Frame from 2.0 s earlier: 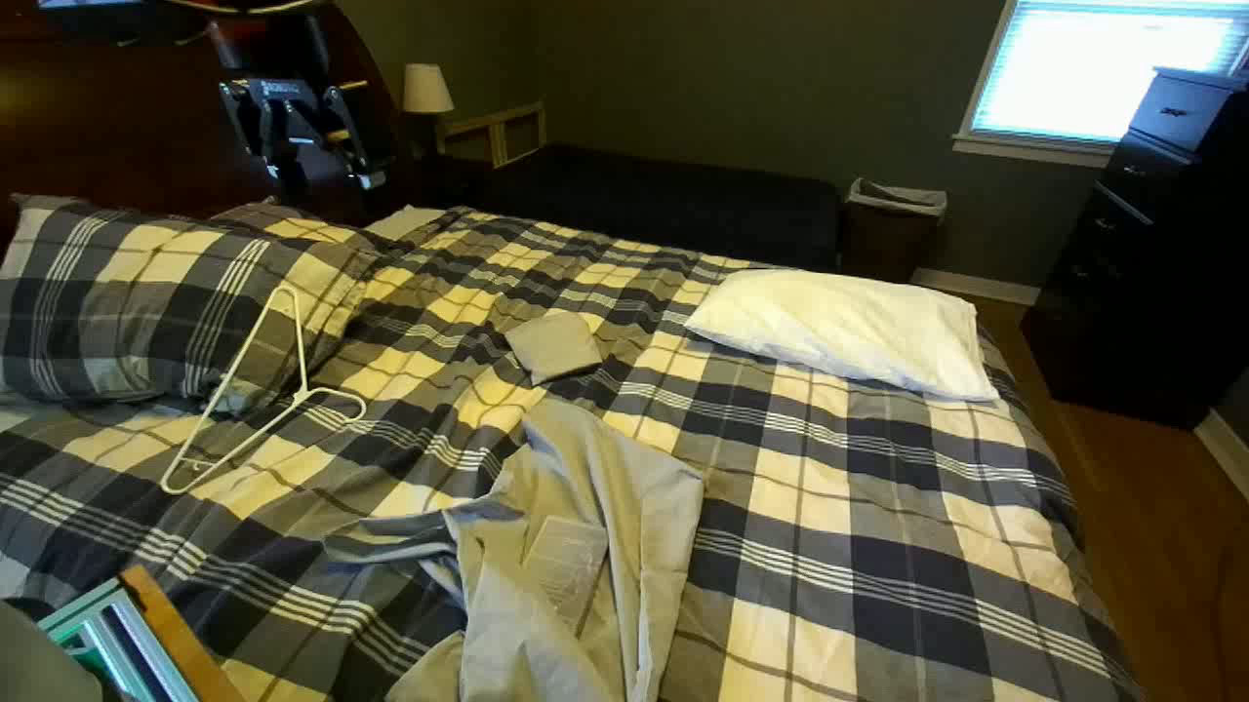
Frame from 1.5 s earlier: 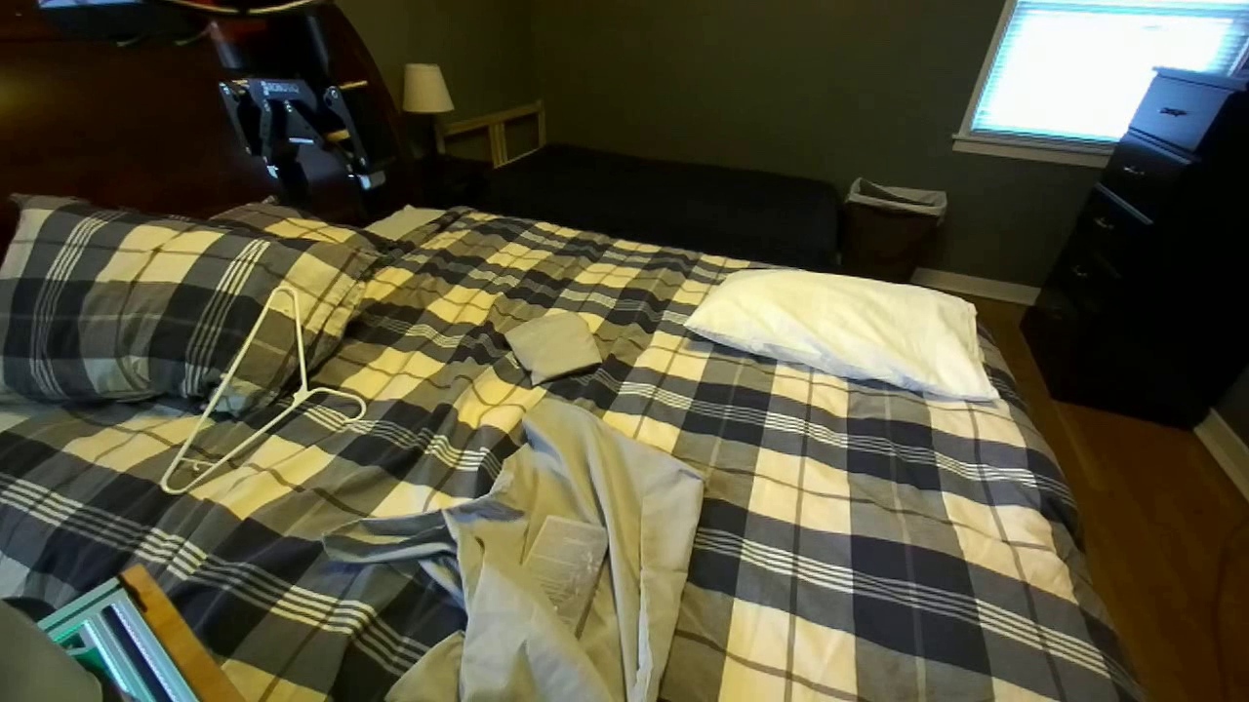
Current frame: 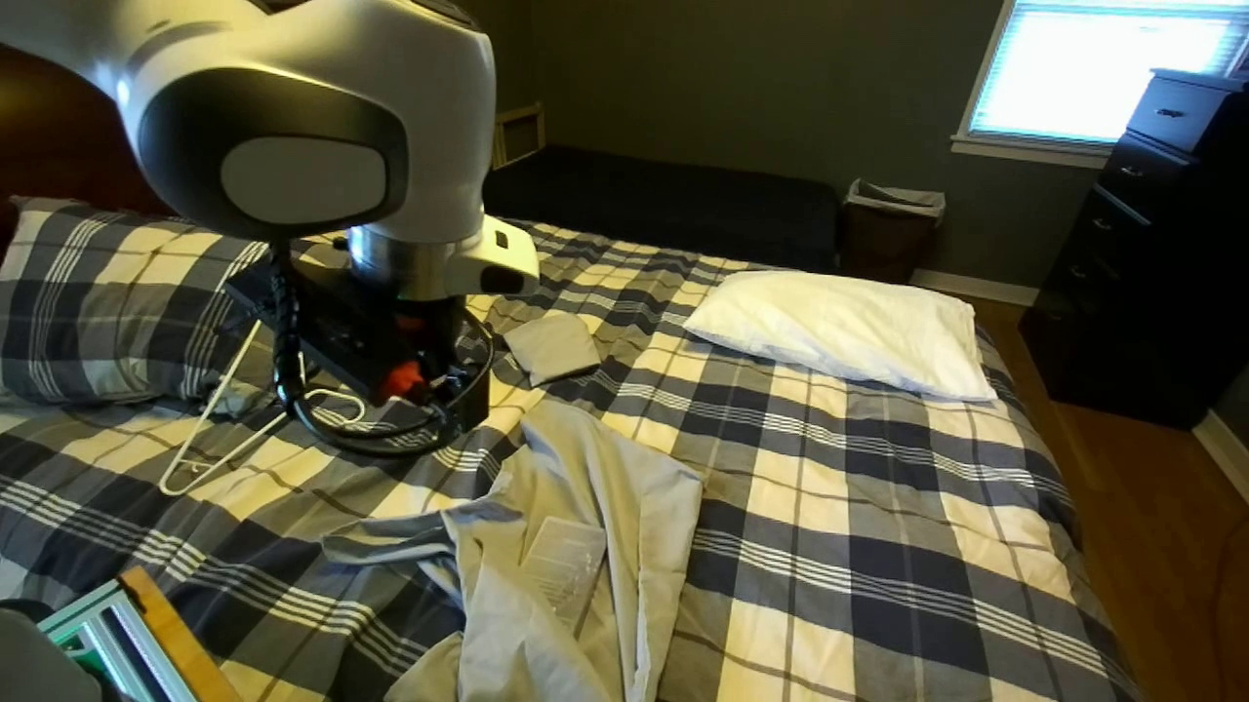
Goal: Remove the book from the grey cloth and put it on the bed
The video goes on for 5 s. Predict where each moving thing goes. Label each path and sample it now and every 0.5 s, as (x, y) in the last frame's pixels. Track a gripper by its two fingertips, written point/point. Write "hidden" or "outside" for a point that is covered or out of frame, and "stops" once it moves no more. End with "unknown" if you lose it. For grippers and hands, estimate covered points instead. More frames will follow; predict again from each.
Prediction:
gripper: (448, 440)/(383, 393) (481, 474)/(412, 421) (534, 583)/(470, 520) (565, 593)/(503, 531) (601, 592)/(540, 548) (606, 594)/(547, 552) (606, 588)/(547, 548) (609, 588)/(553, 556) (614, 575)/(559, 548) (589, 564)/(533, 537) (581, 588)/(525, 557)

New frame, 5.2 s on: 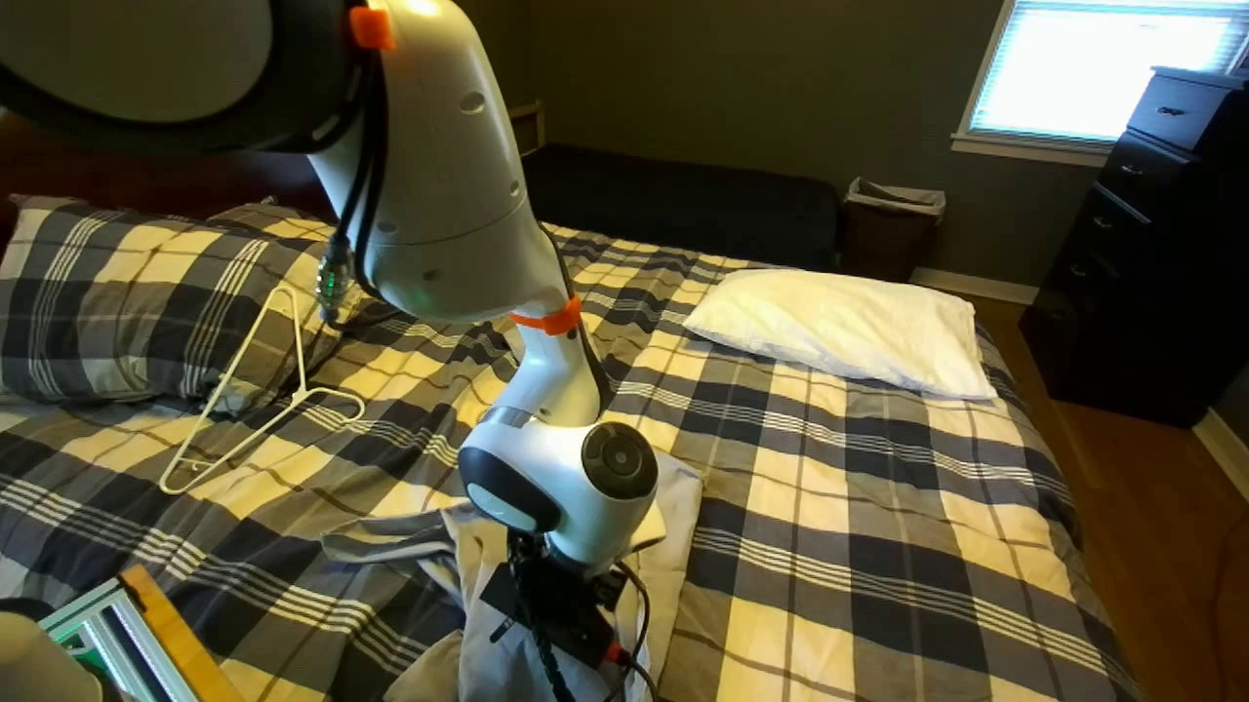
gripper: (586, 599)/(530, 567) (612, 595)/(558, 566) (613, 583)/(558, 557) (593, 579)/(537, 553) (592, 586)/(536, 560) (599, 591)/(543, 564) (602, 576)/(551, 553) (578, 570)/(533, 552) (562, 550)/(541, 542) (539, 533)/(521, 528) (579, 540)/(557, 534)

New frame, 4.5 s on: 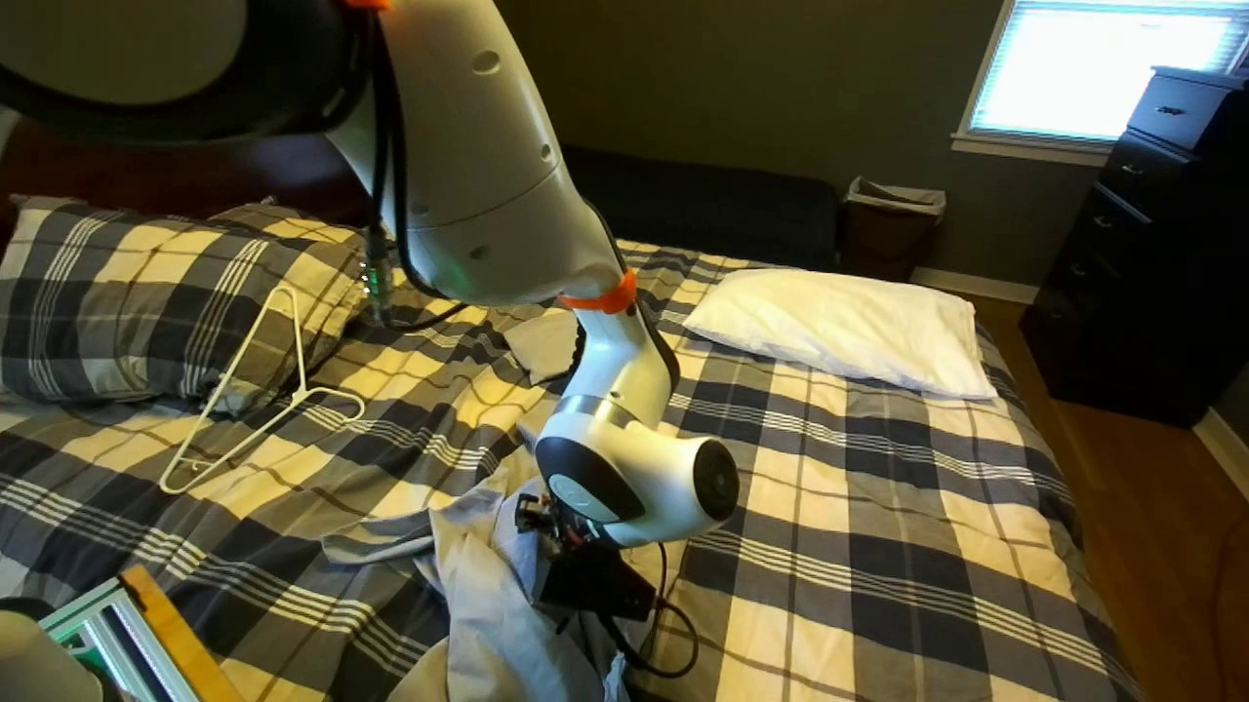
small grey book: (558, 564) (573, 586) hidden (595, 614) (600, 617) (604, 621) stops
gripper: (540, 534)/(522, 529) (581, 538)/(560, 532) (597, 531)/(575, 524) (572, 520)/(562, 517) (558, 529)/(547, 525) (569, 577)/(520, 556) (612, 622)/(548, 589) (632, 622)/(569, 590) (640, 614)/(572, 595) (646, 588)/(581, 573) (629, 588)/(567, 574)

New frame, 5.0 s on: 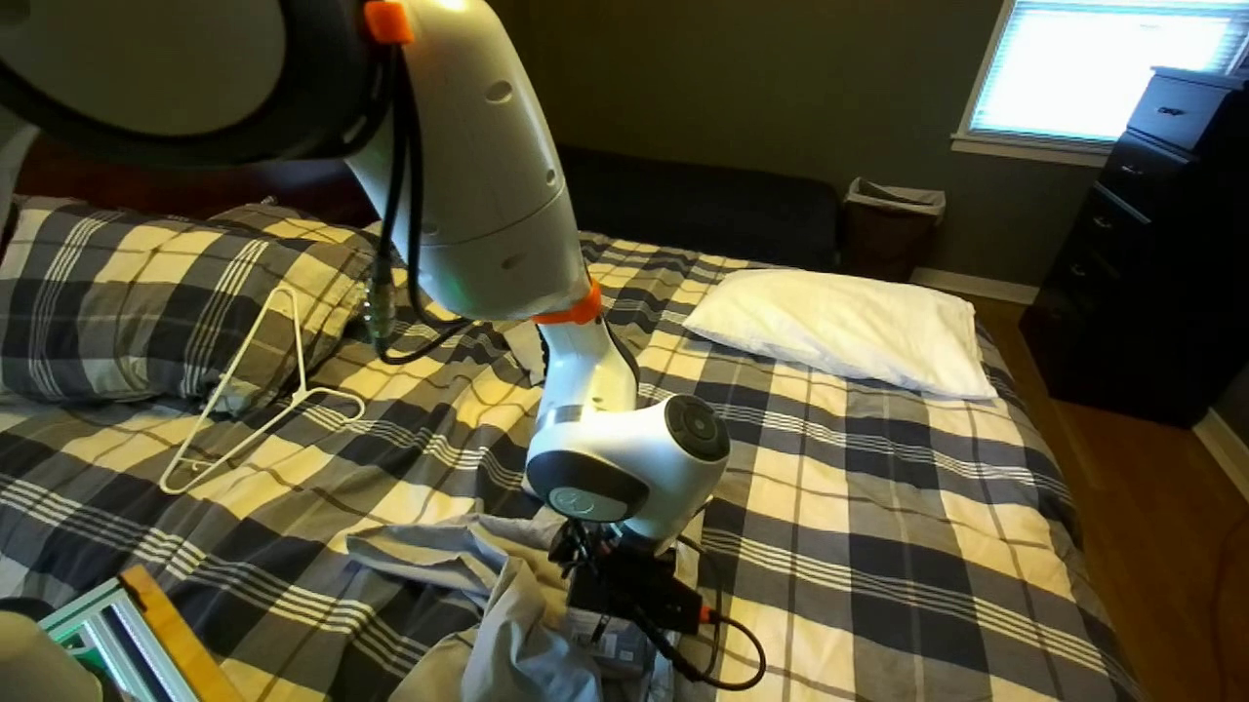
small grey book: (611, 622) (611, 622) (610, 618) (608, 614) (595, 611) (581, 608) (579, 603) (576, 594) (588, 579) (603, 530) (588, 450)
gripper: (629, 588)/(567, 574) (642, 609)/(582, 593) (666, 626)/(605, 607) (653, 606)/(596, 588) (636, 600)/(581, 581) (599, 588)/(553, 569) (593, 588)/(560, 576) (575, 570)/(557, 565) (601, 546)/(580, 545) (618, 499)/(596, 499) (630, 414)/(610, 411)

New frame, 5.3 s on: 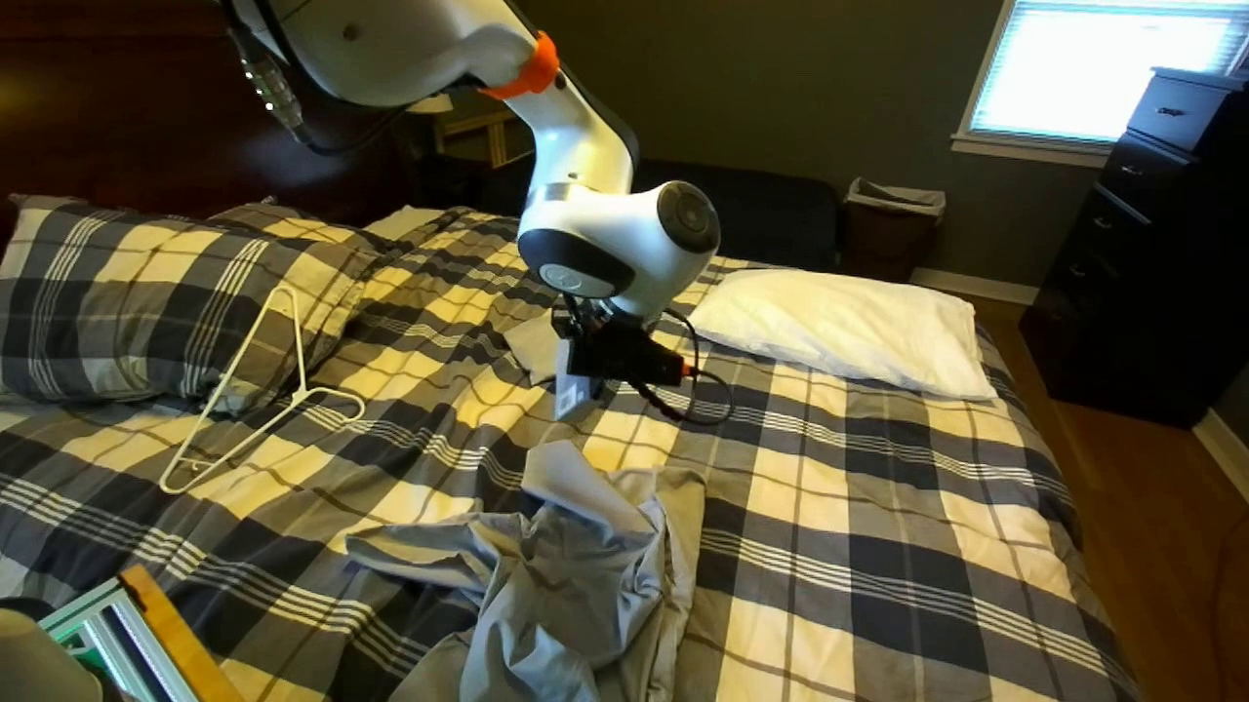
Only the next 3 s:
small grey book: (576, 376) (522, 350) (471, 332) (421, 317) (375, 333) (354, 366) (399, 411)
gripper: (593, 349)/(574, 347) (529, 324)/(512, 322) (517, 311)/(500, 307) (437, 310)/(423, 303) (397, 327)/(385, 316) (392, 360)/(382, 349) (439, 365)/(415, 339)

